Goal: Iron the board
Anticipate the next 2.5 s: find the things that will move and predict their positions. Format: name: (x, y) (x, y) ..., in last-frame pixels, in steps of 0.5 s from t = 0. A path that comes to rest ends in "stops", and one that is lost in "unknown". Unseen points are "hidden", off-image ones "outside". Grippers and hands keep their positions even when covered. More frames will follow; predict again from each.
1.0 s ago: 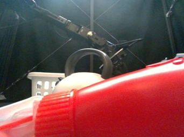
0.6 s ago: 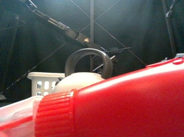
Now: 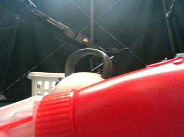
robot's left gripper: (110, 81) (119, 74) (130, 63) (136, 68) (137, 70) (137, 72)

